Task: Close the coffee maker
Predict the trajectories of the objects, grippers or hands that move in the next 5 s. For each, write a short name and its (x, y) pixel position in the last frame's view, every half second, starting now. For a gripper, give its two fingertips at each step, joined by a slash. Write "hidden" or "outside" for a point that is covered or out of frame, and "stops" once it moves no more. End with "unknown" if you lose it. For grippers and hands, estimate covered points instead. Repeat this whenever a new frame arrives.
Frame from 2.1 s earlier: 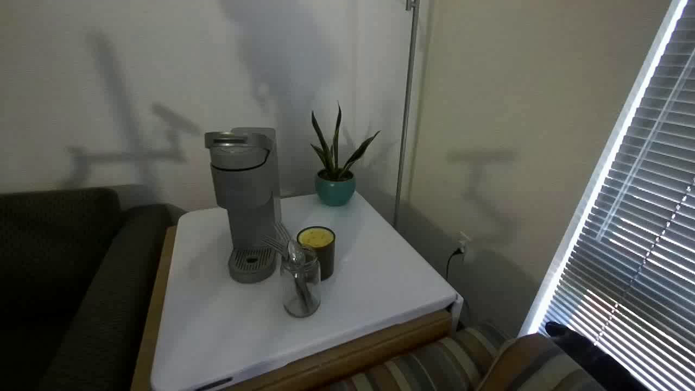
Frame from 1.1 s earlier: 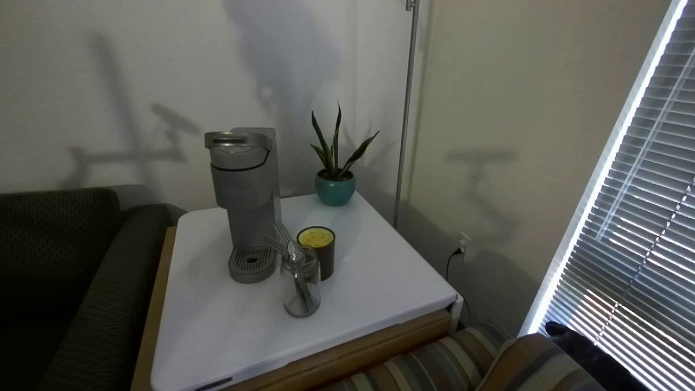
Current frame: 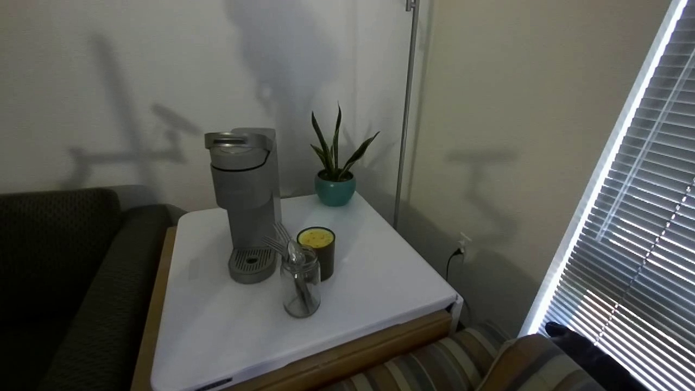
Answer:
black robot gripper: outside (28, 42)/(66, 51) (105, 49)/(148, 67) (119, 84)/(146, 96) (132, 114)/(146, 121) (147, 116)/(161, 119) (167, 121)/(181, 121) (190, 126)/(204, 123) (203, 135)/(213, 126) (213, 143)/(218, 134) (215, 145)/(220, 136)

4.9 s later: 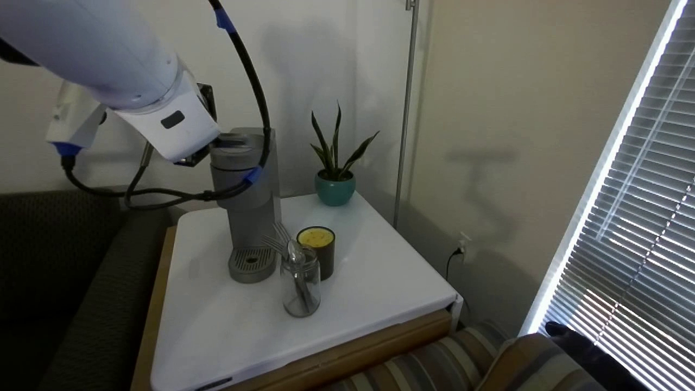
black robot gripper: (214, 144)/(218, 136) (224, 149)/(228, 141) (227, 122)/(235, 117) (211, 103)/(217, 98) (210, 115)/(216, 109) (211, 129)/(216, 122) (212, 142)/(216, 134) (214, 147)/(218, 140) (213, 166)/(216, 159) (213, 165)/(216, 157) (211, 141)/(216, 134)

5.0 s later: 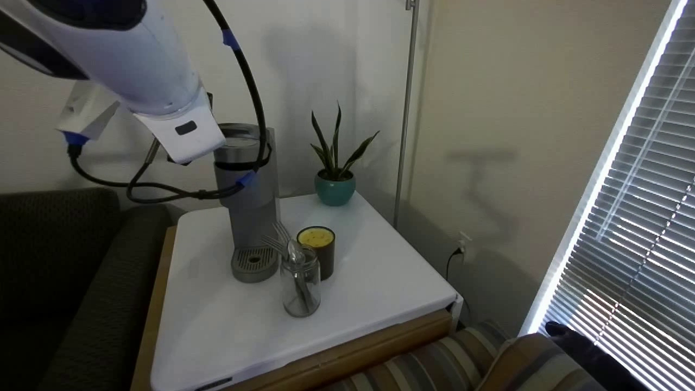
black robot gripper: (211, 141)/(216, 134) (193, 134)/(201, 127) (202, 134)/(209, 128) (213, 134)/(220, 129) (224, 135)/(230, 129) (226, 140)/(232, 134) (227, 148)/(233, 141) (228, 153)/(234, 147) stops

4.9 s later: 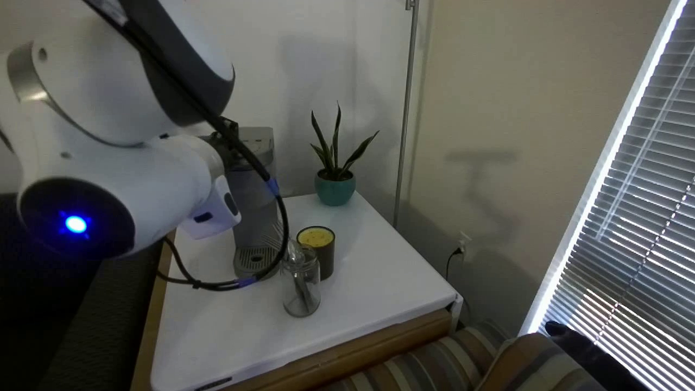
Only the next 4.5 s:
black robot gripper: (231, 155)/(237, 149) (232, 158)/(238, 151) (232, 159)/(238, 152) (232, 156)/(237, 150) (227, 140)/(233, 133) (191, 145)/(203, 141) (172, 177)/(185, 182) (147, 111)/(160, 132) (133, 60)/(147, 75) (129, 38)/(142, 38)

